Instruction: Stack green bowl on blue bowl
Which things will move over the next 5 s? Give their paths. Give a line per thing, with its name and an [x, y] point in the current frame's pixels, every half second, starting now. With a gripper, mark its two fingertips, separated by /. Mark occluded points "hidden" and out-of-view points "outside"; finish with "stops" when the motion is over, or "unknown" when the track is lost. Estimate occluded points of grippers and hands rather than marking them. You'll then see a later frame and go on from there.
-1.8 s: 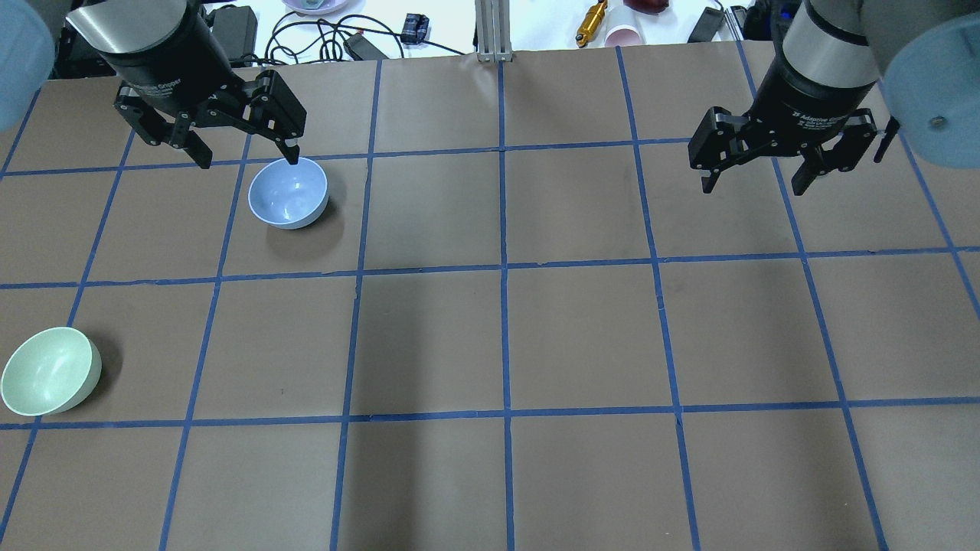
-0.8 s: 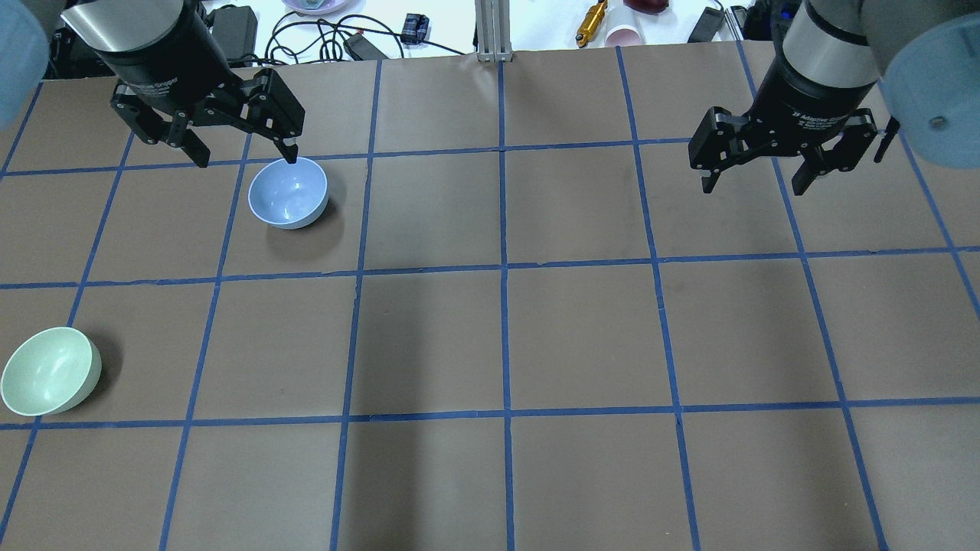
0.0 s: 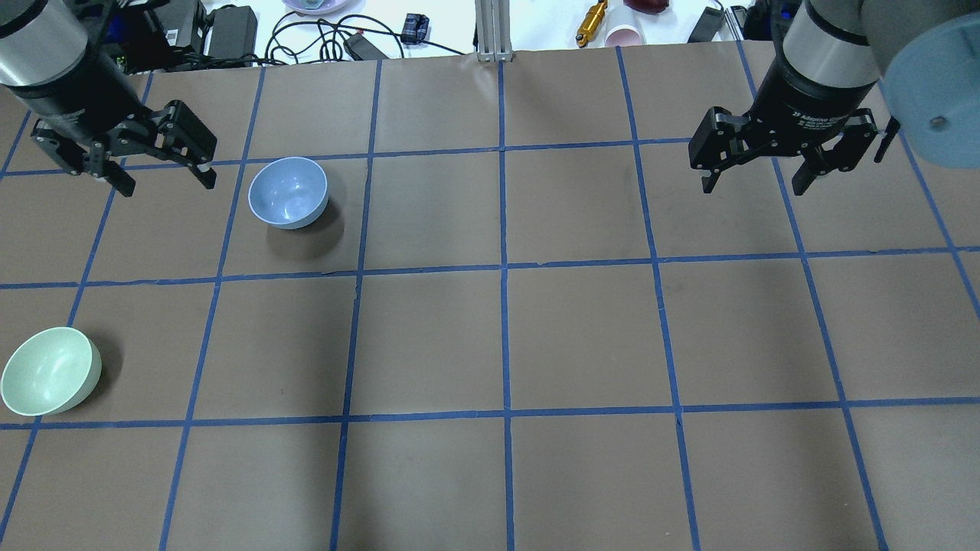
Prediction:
robot's left gripper: [138, 190]/[213, 183] [53, 248]/[119, 236] outside/[52, 288] outside/[21, 337] outside/[24, 358] outside/[38, 368] [6, 372]/[49, 374] [15, 376]/[56, 378] [18, 382]/[56, 383] [26, 386]/[53, 387] [39, 387]/[47, 387]

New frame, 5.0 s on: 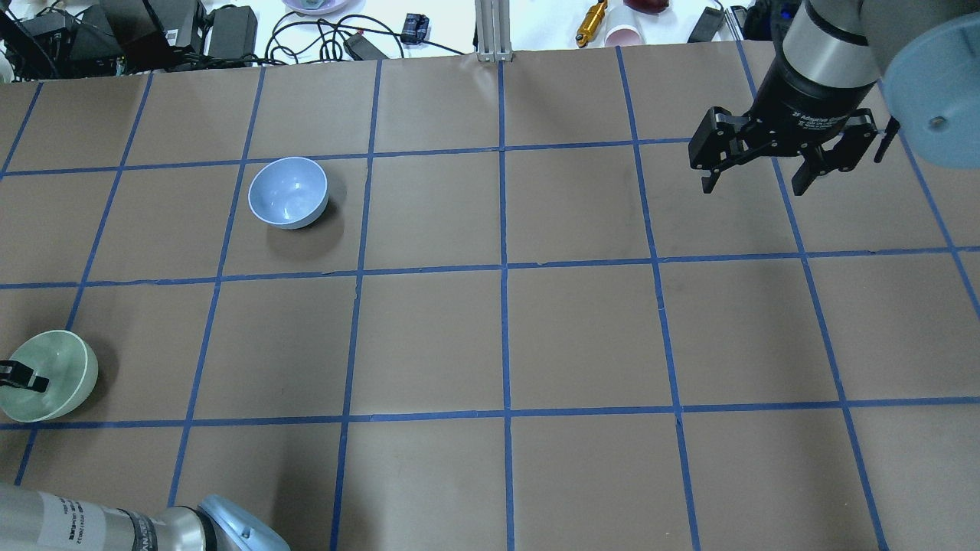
green bowl: [47, 376] [47, 376] [47, 378] [43, 365] [48, 322] [112, 241] [162, 190] [199, 170] [234, 162] [263, 156] [268, 160]
robot's left gripper: [39, 387]/[47, 387] [38, 386]/[46, 387] [34, 384]/[40, 384] [27, 373]/[32, 373] [29, 333]/[34, 332] [98, 258]/[102, 256] [169, 196]/[173, 194] [224, 180]/[228, 177] [236, 178]/[240, 176] [247, 179]/[251, 177] [251, 184]/[255, 181]

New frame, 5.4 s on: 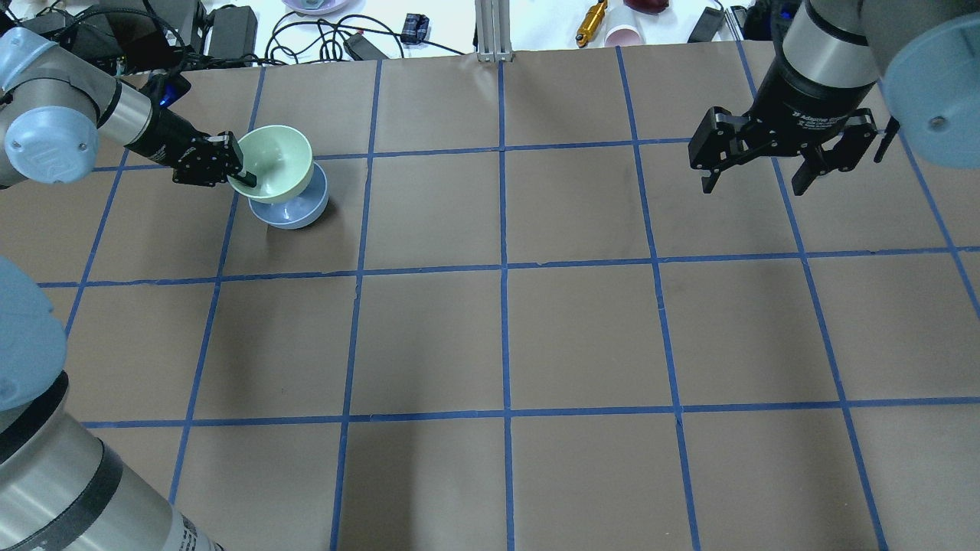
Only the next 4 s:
green bowl: [271, 164] [282, 185] stops
robot's left gripper: [252, 186]/[256, 184] [239, 187]/[260, 174] [226, 171]/[266, 146] [199, 157]/[255, 142] [198, 152]/[269, 142] [215, 163]/[294, 154] [208, 161]/[289, 153] [186, 164]/[268, 157] [186, 172]/[268, 165]

